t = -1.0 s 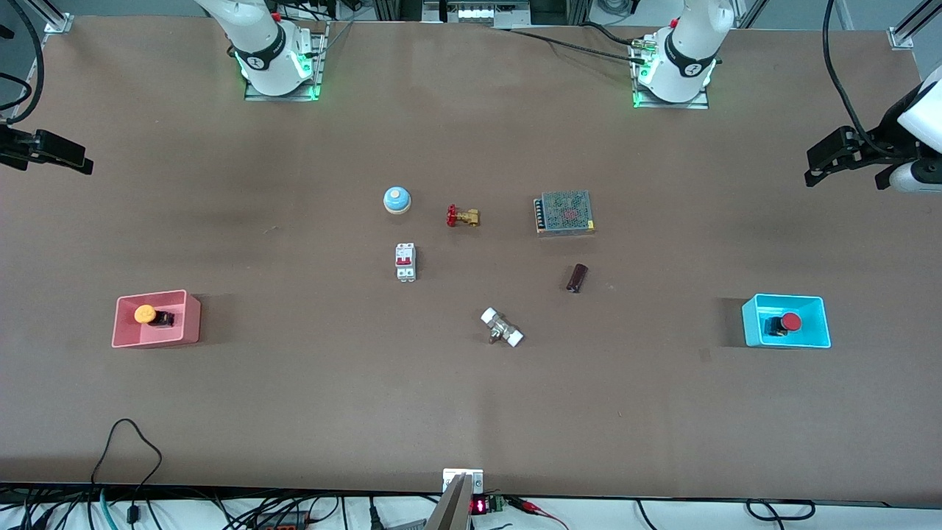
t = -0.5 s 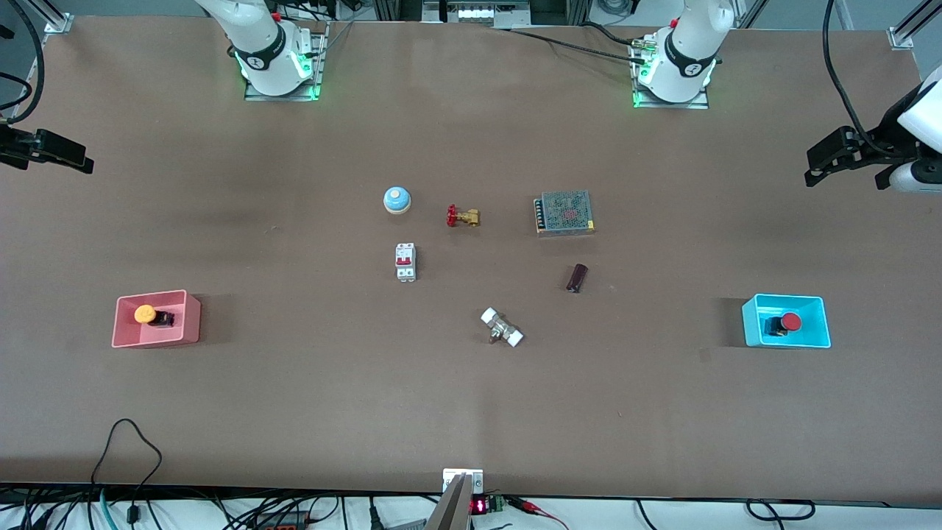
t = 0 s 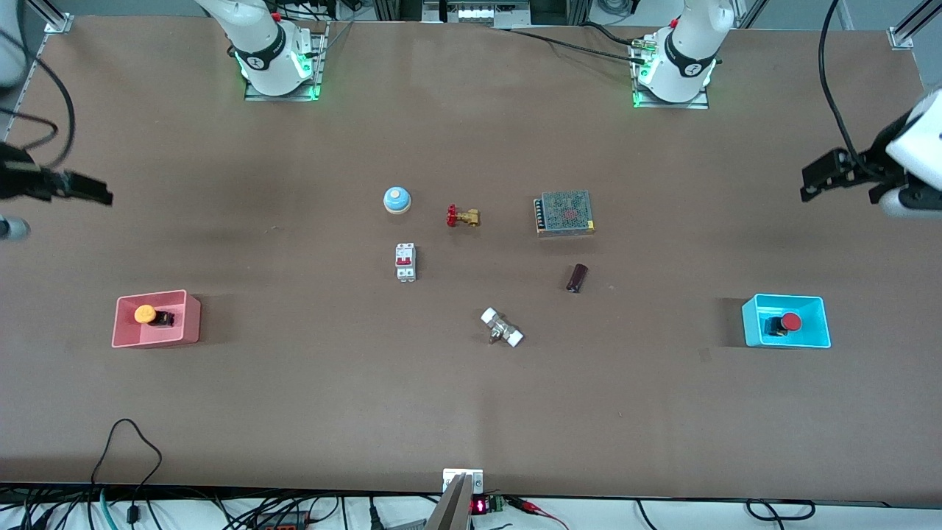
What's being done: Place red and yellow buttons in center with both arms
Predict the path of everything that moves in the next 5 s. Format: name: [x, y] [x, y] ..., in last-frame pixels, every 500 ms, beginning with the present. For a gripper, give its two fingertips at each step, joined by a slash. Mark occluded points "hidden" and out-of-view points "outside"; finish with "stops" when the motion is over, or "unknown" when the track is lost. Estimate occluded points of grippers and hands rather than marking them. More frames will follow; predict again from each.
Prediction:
yellow push button: [153, 317] [153, 317] [153, 317] [153, 317] [153, 317] [153, 317] [152, 316] [148, 313] [141, 306] [173, 295] [249, 289]
red push button: [786, 324] [786, 324] [786, 324] [786, 324] [786, 324] [786, 324] [790, 324] [786, 323] [743, 317] [690, 310] [634, 309]
robot's left gripper: [805, 197]/[868, 199] [824, 264]/[883, 261] [806, 314]/[857, 310] [777, 327]/[822, 325] [775, 327]/[818, 323] [772, 323]/[804, 320] [778, 322]/[797, 321] [802, 321]/[822, 320] [763, 315]/[784, 313] [689, 307]/[708, 303] [625, 305]/[643, 301]
robot's right gripper: [52, 197]/[108, 201] [87, 267]/[134, 272] [105, 305]/[149, 306] [118, 316]/[161, 316] [122, 316]/[164, 313] [125, 316]/[166, 313] [134, 316]/[165, 314] [141, 317]/[159, 316] [123, 319]/[141, 317] [154, 294]/[173, 294] [236, 291]/[254, 289]

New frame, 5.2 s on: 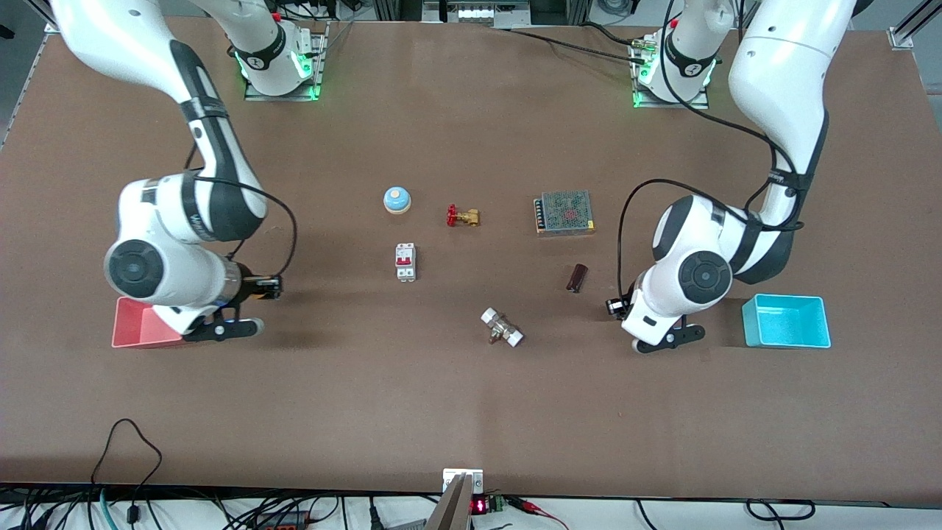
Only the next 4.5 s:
yellow push button: [269, 289] [340, 283] [350, 283] [348, 282] stops
robot's left gripper: [617, 306]/[635, 302] [611, 308]/[633, 302] [612, 314]/[652, 303] [668, 293]/[715, 286] [744, 259]/[800, 259] [783, 224]/[845, 225] [801, 202]/[867, 202] [821, 195]/[888, 192] [830, 172]/[893, 169] [860, 136]/[929, 133]
robot's right gripper: [255, 290]/[273, 289] [320, 285]/[337, 286] [331, 285]/[348, 286] [327, 285]/[354, 286] [297, 288]/[339, 292] [232, 272]/[280, 280] [151, 260]/[198, 273] [47, 217]/[103, 221] [44, 185]/[101, 188] [44, 176]/[102, 179]

